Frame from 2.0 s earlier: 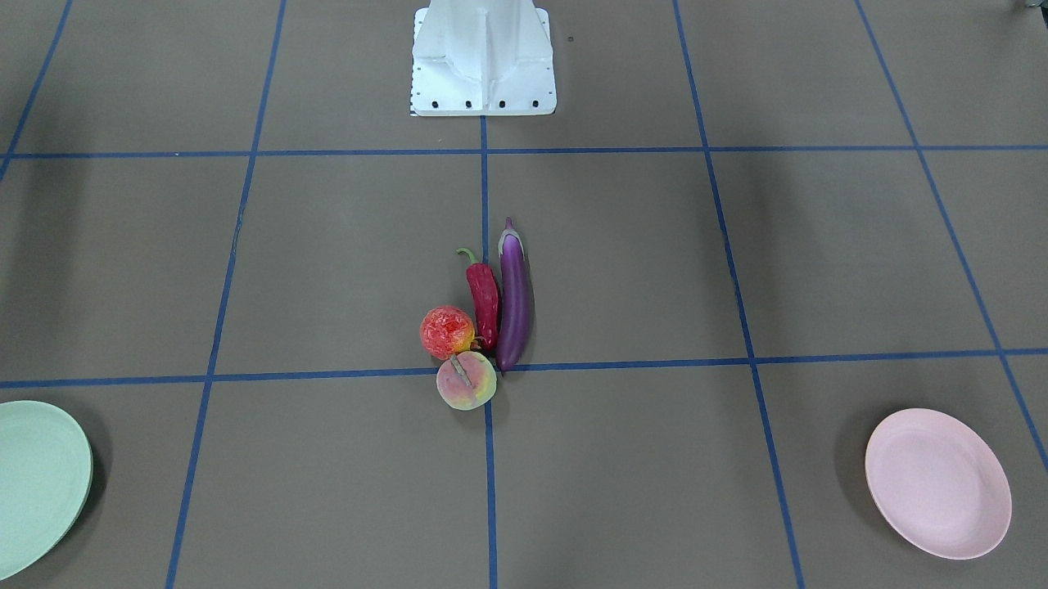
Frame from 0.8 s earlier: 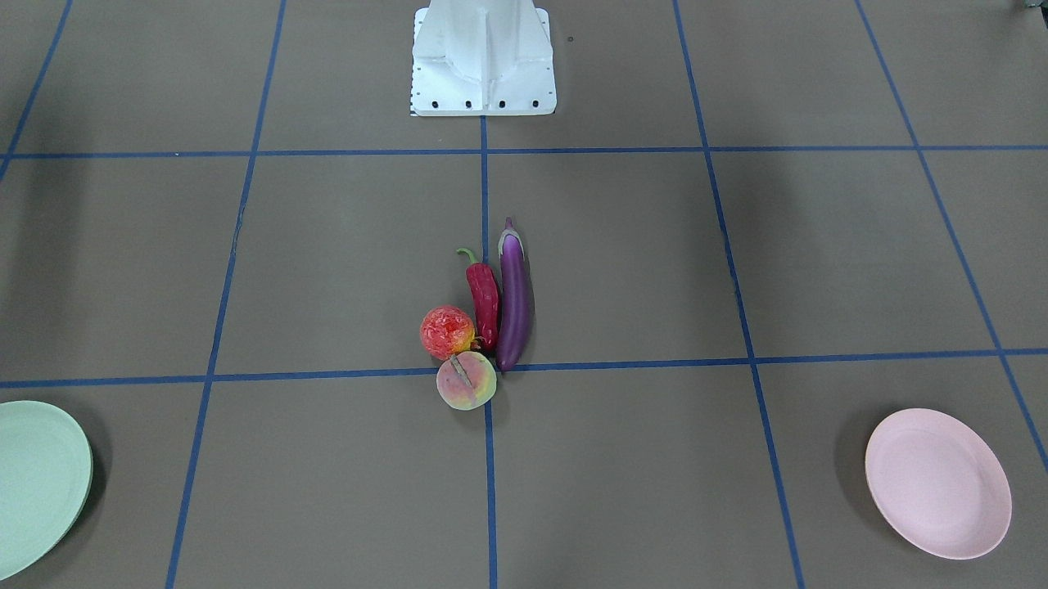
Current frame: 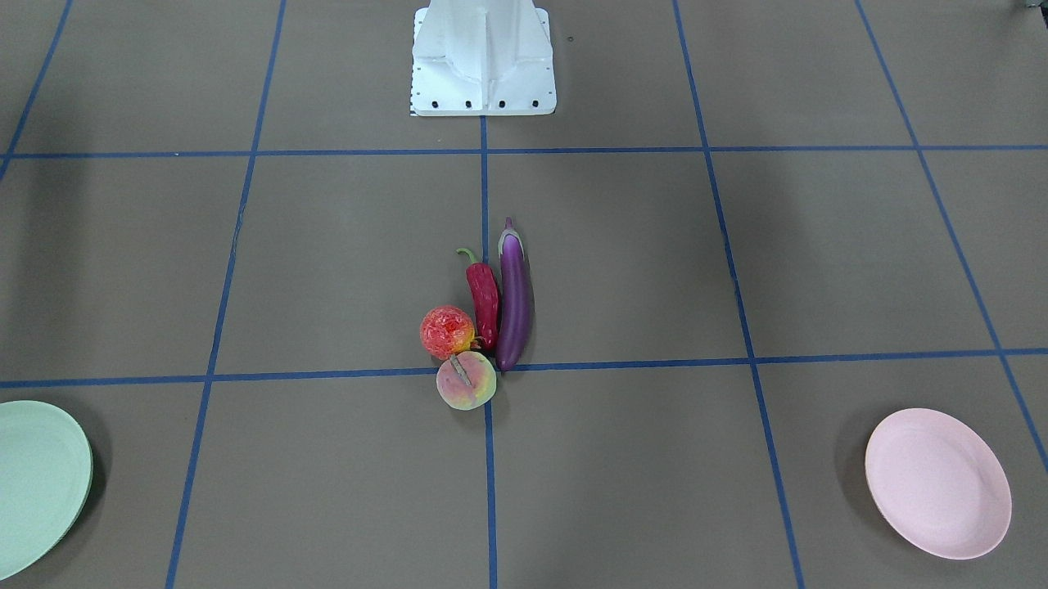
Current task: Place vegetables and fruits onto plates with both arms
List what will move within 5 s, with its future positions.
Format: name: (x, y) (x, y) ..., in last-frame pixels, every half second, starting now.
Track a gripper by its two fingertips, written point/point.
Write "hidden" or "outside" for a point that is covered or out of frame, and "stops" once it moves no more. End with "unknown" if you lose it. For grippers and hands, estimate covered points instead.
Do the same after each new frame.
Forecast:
purple eggplant: (514, 299) (514, 299) (514, 299) (514, 299) (514, 299) (514, 299) (515, 299) (516, 299) (517, 299) (526, 302) (554, 314)
robot's left gripper: outside outside/(1004, 228) (952, 258)/(875, 237) (759, 229)/(691, 219) (612, 213)/(549, 210) (563, 239)/(505, 237) (542, 251)/(486, 249) (539, 269)/(489, 267) (527, 272)/(501, 270) (524, 270)/(503, 269) (552, 275)/(531, 276)

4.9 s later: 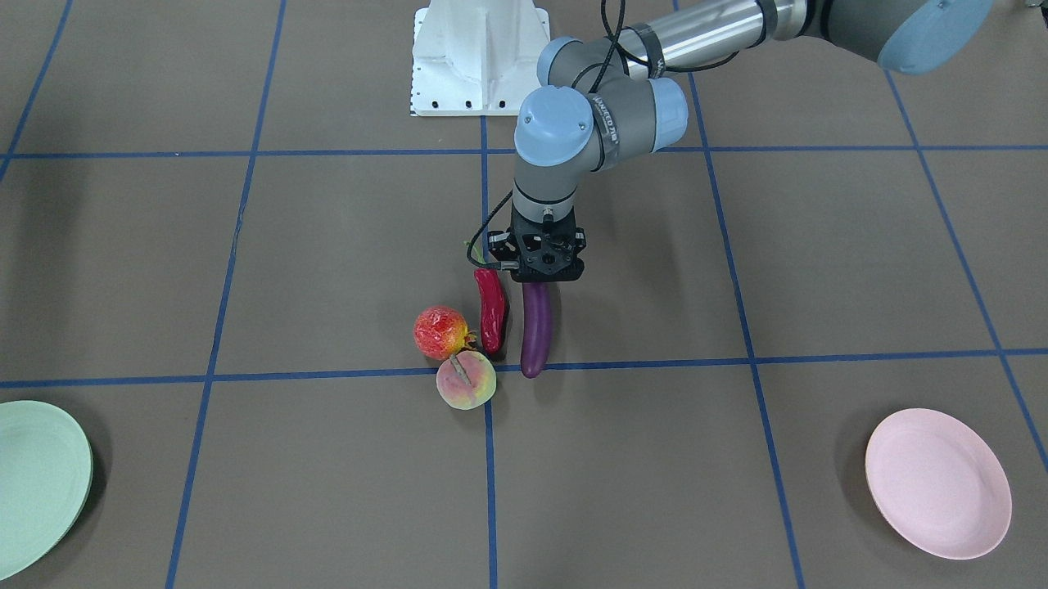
purple eggplant: (535, 306) (602, 335) (689, 372) (820, 423) (900, 462) (979, 501) stops
robot's left gripper: (539, 273)/(518, 273) (590, 286)/(567, 288) (673, 317)/(648, 319) (816, 373)/(788, 375) (941, 421)/(912, 425) (975, 446)/(947, 450) (978, 452)/(950, 455) (1005, 454)/(946, 460) (1020, 455)/(943, 462) stops
robot's right gripper: outside outside (7, 295)/outside (178, 300)/(97, 312) (328, 298)/(252, 309) (384, 313)/(310, 323) (415, 321)/(345, 331) (449, 322)/(382, 335) (462, 318)/(399, 339) (466, 320)/(407, 344) (466, 318)/(410, 342)

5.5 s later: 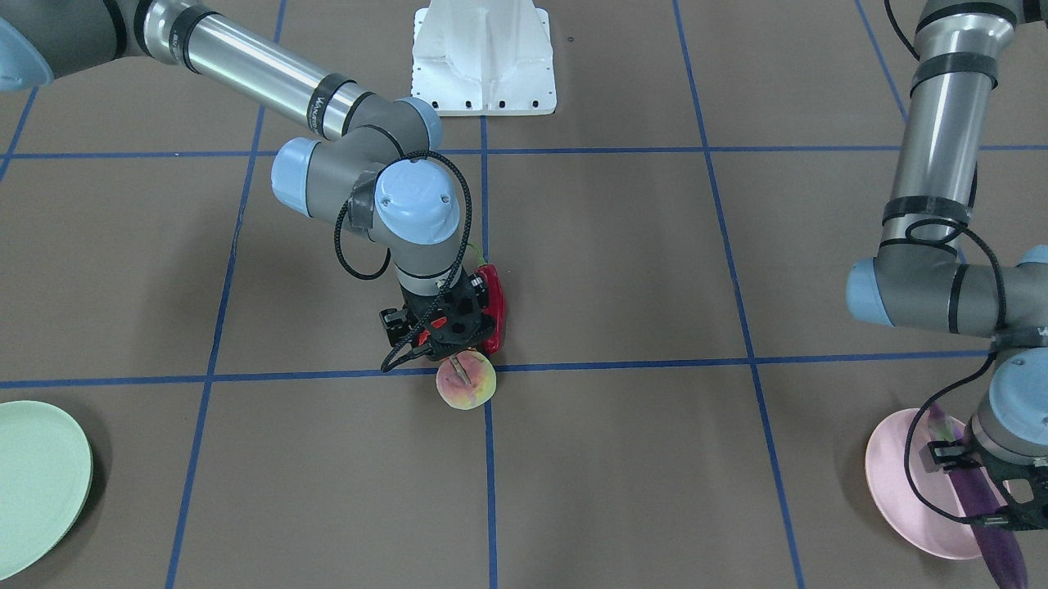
red chili pepper: (491, 303) (491, 303) (491, 303) (491, 303) (491, 303) (491, 303) (489, 304) (488, 305) (500, 317) (546, 356) (675, 388)
red pomegranate: (440, 332) (442, 330) (409, 338) (333, 362) (196, 407) (90, 436) (59, 431) (27, 427) (4, 428) (2, 443) (12, 442)
robot's left gripper: (1025, 458)/(946, 466) (1008, 461)/(929, 468) (924, 422)/(847, 425) (746, 335)/(677, 338) (593, 273)/(529, 278) (525, 286)/(467, 291) (510, 282)/(457, 286) (504, 280)/(461, 283) (498, 291)/(478, 293) (543, 325)/(522, 330) (625, 341)/(602, 347)
robot's right gripper: (466, 323)/(415, 346) (469, 322)/(423, 343) (455, 316)/(404, 337) (373, 346)/(311, 367) (230, 392)/(158, 418) (107, 420)/(27, 450) (50, 414)/outside (35, 407)/outside (16, 409)/outside (4, 426)/outside (21, 420)/outside

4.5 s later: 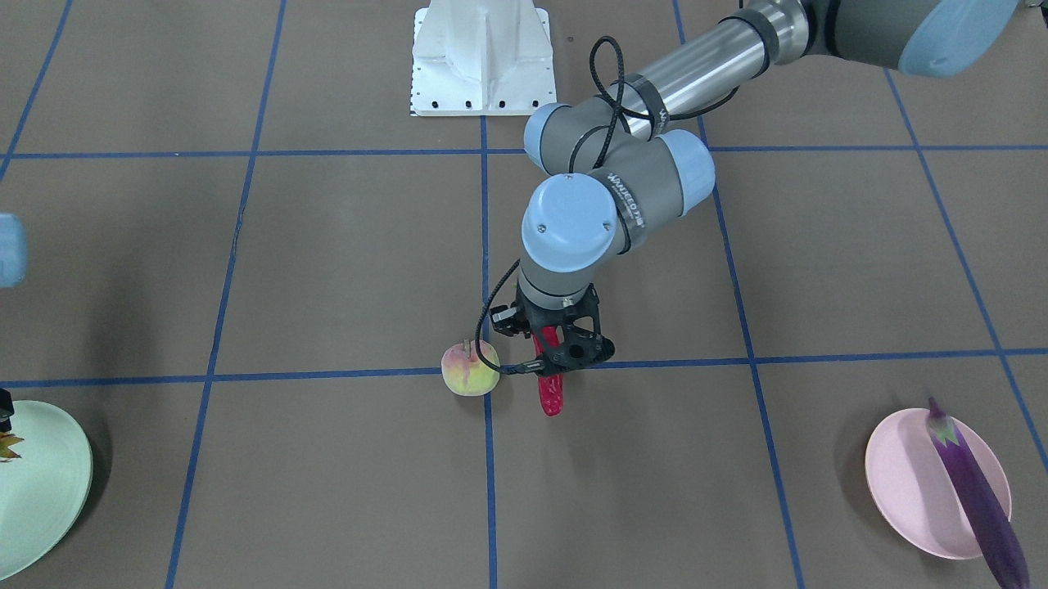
red chili pepper: (549, 358) (682, 389) (815, 421) (932, 448) (1013, 466) (975, 472) (943, 476) (934, 477) (924, 478) stops
red pomegranate: (2, 443) (13, 442) (24, 441) (30, 439) stops
robot's left gripper: (547, 326)/(526, 332) (630, 342)/(607, 348) (767, 369)/(739, 374) (951, 399)/(919, 400) (1013, 424)/(981, 424) (974, 438)/(946, 437) (956, 445)/(928, 444) (972, 451)/(914, 449) (1013, 461)/(931, 459) (1045, 452)/(956, 451) outside/(964, 446)
robot's right gripper: (4, 426)/outside (23, 420)/outside (50, 420)/outside (46, 426)/outside (45, 428)/outside (87, 412)/(4, 437) (173, 374)/(95, 391) (274, 337)/(201, 349) (374, 318)/(304, 326) (460, 323)/(392, 327) (488, 337)/(423, 342)

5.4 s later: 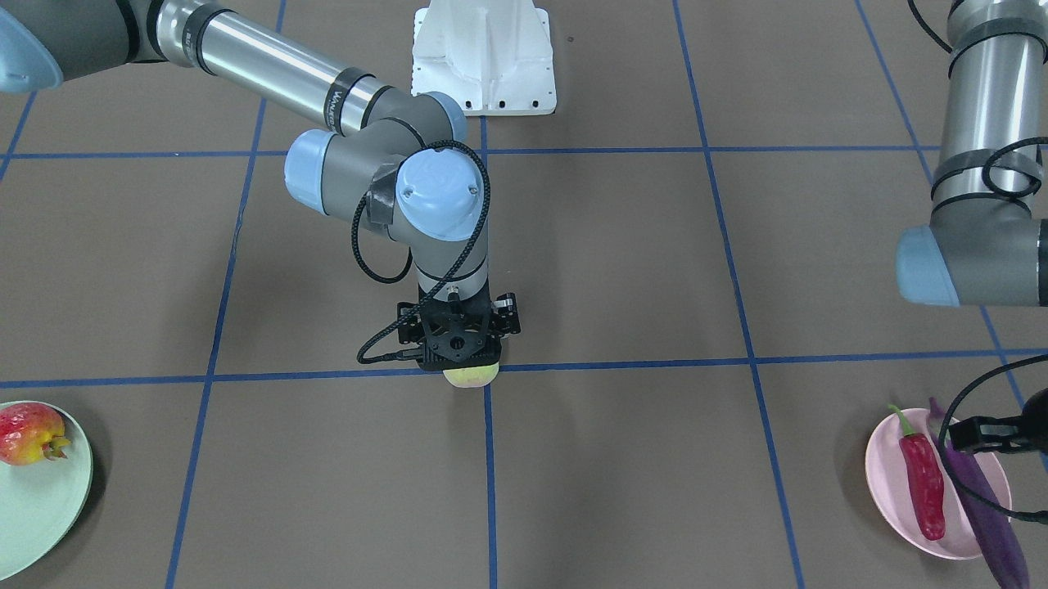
green-pink peach: (470, 362) (470, 362) (470, 362) (470, 365) (423, 386) (269, 434) (114, 481) hidden hidden hidden hidden
robot's left gripper: outside/(968, 446) outside/(969, 446) outside/(981, 437) outside/(978, 366) (1028, 252)/(943, 251) (1027, 223)/(944, 222) outside/(967, 222) outside/(981, 219) outside/(984, 218) outside/(984, 218) outside/(998, 216)
robot's right gripper: (494, 344)/(430, 351) (497, 354)/(435, 362) (497, 350)/(438, 358) (499, 352)/(447, 360) (487, 363)/(429, 370) (379, 400)/(313, 408) (173, 459)/(95, 478) (16, 509)/outside outside outside outside

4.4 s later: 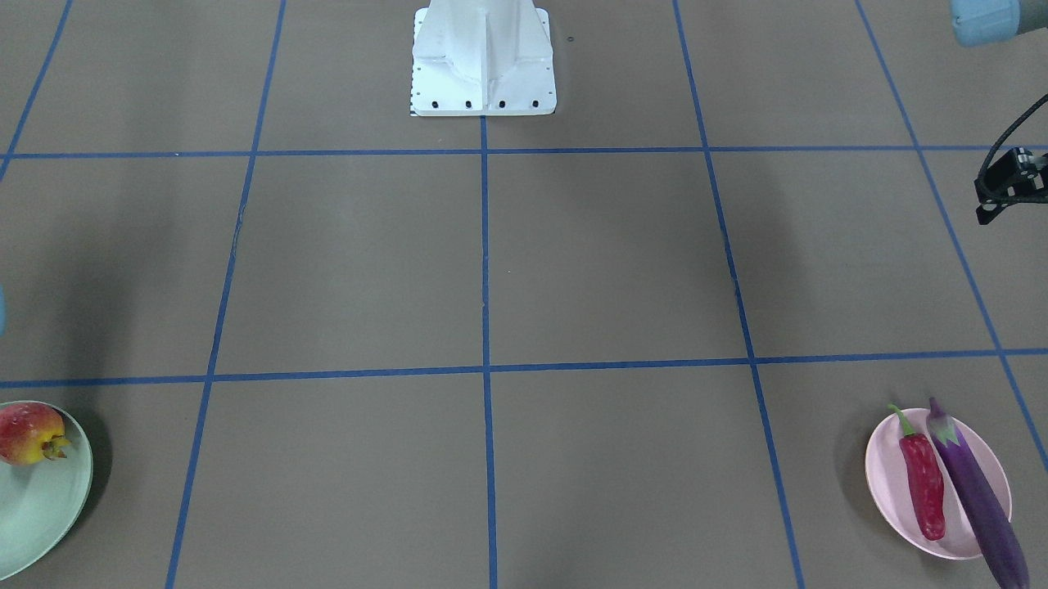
robot's left gripper: outside/(984, 218) outside/(994, 217) outside/(1002, 216) outside/(1034, 211) outside outside outside outside outside stops

